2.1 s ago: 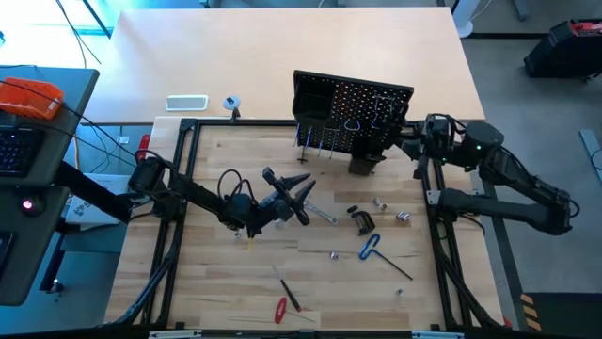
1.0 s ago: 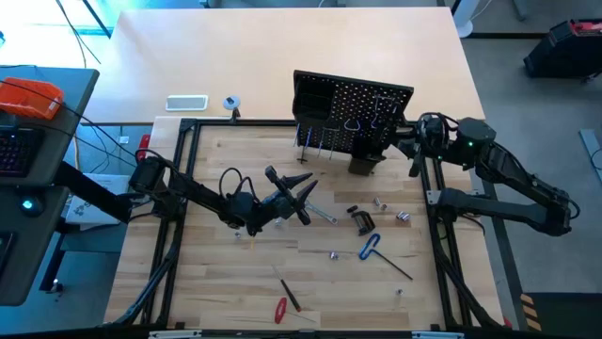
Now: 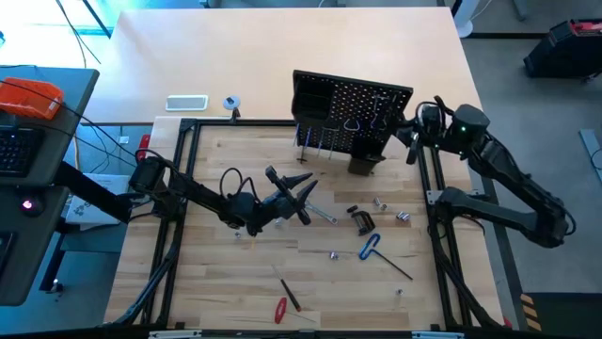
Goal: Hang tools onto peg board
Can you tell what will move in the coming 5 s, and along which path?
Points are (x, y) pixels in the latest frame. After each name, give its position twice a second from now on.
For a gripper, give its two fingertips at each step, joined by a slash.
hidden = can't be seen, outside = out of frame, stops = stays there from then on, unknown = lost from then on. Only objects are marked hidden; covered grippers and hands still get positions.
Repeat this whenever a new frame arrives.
robot's left gripper: (313, 175)/(318, 181) (310, 178)/(314, 183) (296, 187)/(300, 192) (297, 201)/(300, 206) (307, 212)/(310, 218) (309, 215)/(309, 223) (284, 203)/(283, 211) (260, 218)/(257, 226) (259, 218)/(257, 226) (258, 214)/(257, 222) (252, 212)/(251, 219)
robot's right gripper: (384, 126)/(385, 125) (385, 128)/(387, 123) (397, 137)/(401, 128) (408, 143)/(409, 134) (407, 149)/(405, 138) (380, 182)/(373, 167) (364, 218)/(358, 202) (342, 237)/(340, 221) (323, 249)/(322, 233) (313, 250)/(313, 235) (311, 239)/(313, 224)

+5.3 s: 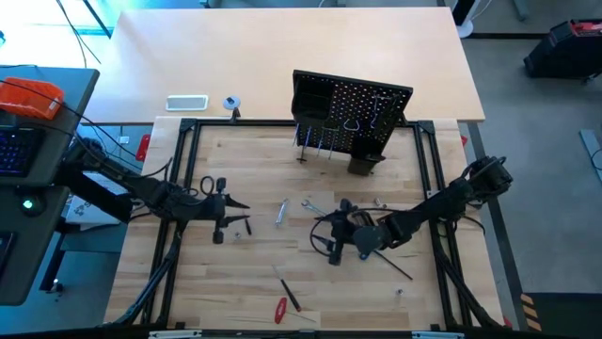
robot's left gripper: (250, 207)/(250, 215) (239, 178)/(243, 184) (233, 167)/(238, 173) stops
robot's right gripper: (310, 234)/(314, 219) (314, 213)/(322, 200) (316, 191)/(327, 181) (295, 185)/(307, 175) (295, 179)/(308, 170) (297, 177)/(311, 169) (305, 178)/(319, 173) (310, 178)/(324, 174) (310, 178)/(324, 174) (309, 179)/(323, 173) (308, 182)/(322, 175)

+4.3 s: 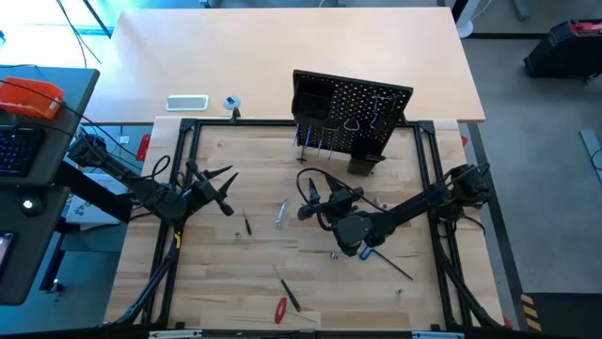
small silver nut: (238, 235) (238, 235) (238, 235) (238, 235) (238, 235) (238, 235) (238, 235) (238, 236) (239, 237) (245, 237) (258, 216)
robot's left gripper: (233, 166)/(238, 172) (233, 166)/(238, 172) (233, 166)/(238, 172) (234, 167)/(238, 173) (242, 177)/(246, 184) (242, 210)/(242, 217) (233, 235)/(232, 241) (238, 229)/(239, 240) (241, 234)/(242, 242) (245, 237)/(245, 240) (263, 218)/(263, 222)
robot's right gripper: (310, 178)/(324, 174) (307, 180)/(321, 173) (309, 187)/(324, 178) (310, 192)/(324, 183) (317, 202)/(331, 191) (323, 225)/(335, 213) (323, 232)/(335, 220) stops

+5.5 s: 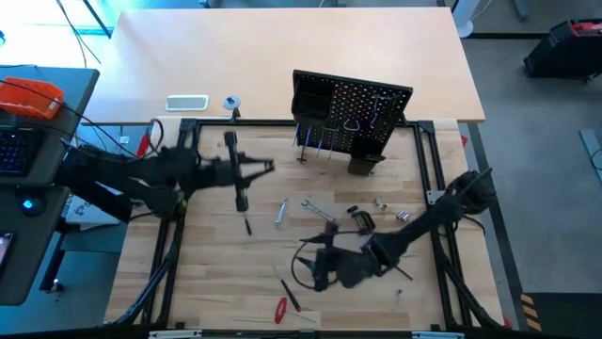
small silver nut: (272, 165) hidden hidden (323, 116) stops
robot's left gripper: (276, 160)/(277, 165) (310, 101)/(311, 105) (320, 83)/(321, 89) (320, 81)/(322, 90) (293, 76)/(295, 88) (247, 134)/(247, 145) (252, 179)/(251, 189) (265, 214)/(263, 223) (276, 227)/(274, 236) (282, 233)/(280, 241) (283, 233)/(282, 241)
robot's right gripper: (296, 257)/(300, 241) (298, 253)/(300, 238) (301, 250)/(303, 235) (301, 250)/(303, 235) (302, 250)/(303, 235) (315, 243)/(319, 229) (351, 226)/(359, 214) (376, 232)/(387, 222) (374, 236)/(385, 229) (365, 225)/(377, 220) (365, 220)/(372, 217)

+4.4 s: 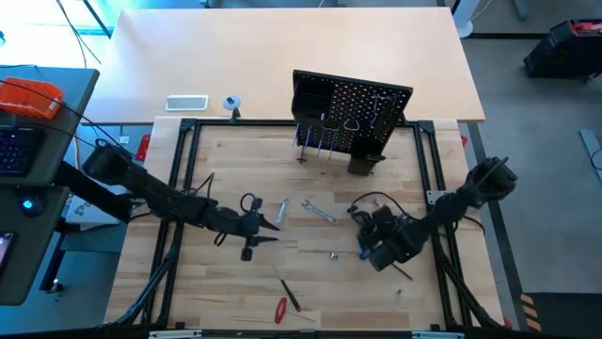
black clamp with knob: (361, 220) (360, 220) (359, 220) (357, 219) (351, 218) (337, 217) (324, 209) (319, 202) (318, 189) (311, 176) (299, 168)
robot's left gripper: (280, 231)/(279, 239) (282, 234)/(281, 242) (286, 224)/(285, 232) (286, 222)/(286, 230) (290, 214)/(289, 222) (293, 209)/(292, 217) (294, 206)/(293, 213) (295, 197)/(295, 205) (298, 192)/(299, 201) (296, 182)/(298, 191) (285, 170)/(286, 178)
robot's right gripper: (366, 227)/(378, 222) (367, 220)/(376, 216) (362, 222)/(366, 219) (362, 222)/(368, 218) (357, 221)/(361, 219) (342, 217)/(345, 215) (331, 211)/(333, 207) (328, 202)/(331, 199) (326, 192)/(330, 189) (319, 178)/(322, 175) (308, 165)/(312, 163)

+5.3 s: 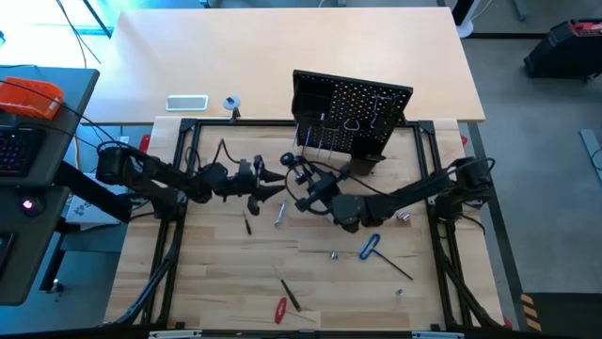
black clamp with knob: (295, 166) (295, 173) (295, 173) (295, 173) (295, 173) (294, 173) (294, 174) (294, 176) (288, 176) (278, 162) (279, 158)
robot's left gripper: (287, 179)/(286, 188) (289, 184)/(288, 193) (291, 183)/(291, 193) (290, 183)/(291, 192) (291, 178)/(291, 188) (292, 173)/(293, 183) (296, 171)/(297, 180) (300, 175)/(300, 177) (295, 177)/(295, 179) (282, 161)/(282, 163) (280, 157)/(280, 158)
robot's right gripper: (304, 168)/(308, 165) (306, 175)/(309, 172) (307, 171)/(311, 168) (305, 172)/(309, 169) (303, 173)/(307, 169) (303, 172)/(307, 169) (301, 173)/(304, 170) (301, 177)/(304, 173) (302, 183)/(307, 179) (315, 186)/(320, 182) (318, 196)/(324, 191)

